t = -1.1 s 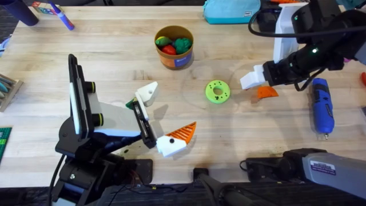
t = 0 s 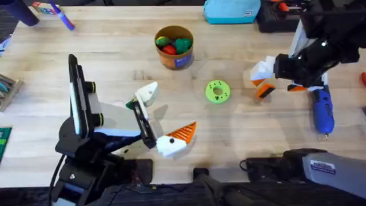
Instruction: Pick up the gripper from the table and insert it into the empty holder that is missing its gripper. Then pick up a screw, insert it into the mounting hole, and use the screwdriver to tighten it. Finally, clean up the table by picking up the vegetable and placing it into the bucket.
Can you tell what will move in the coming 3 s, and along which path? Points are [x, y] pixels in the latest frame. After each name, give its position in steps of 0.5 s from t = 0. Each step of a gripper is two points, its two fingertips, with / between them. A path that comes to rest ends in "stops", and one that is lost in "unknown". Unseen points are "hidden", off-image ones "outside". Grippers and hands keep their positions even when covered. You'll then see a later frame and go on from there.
orange gripper finger piece: [265, 91] [265, 91] [264, 91] [264, 91] [261, 93] [234, 85] [218, 82]
right gripper: [255, 85]/[288, 90] [256, 88]/[274, 94] [258, 89]/[272, 94] [260, 90]/[270, 94] [259, 90]/[267, 94] [235, 84]/[242, 89] [221, 82]/[227, 89]

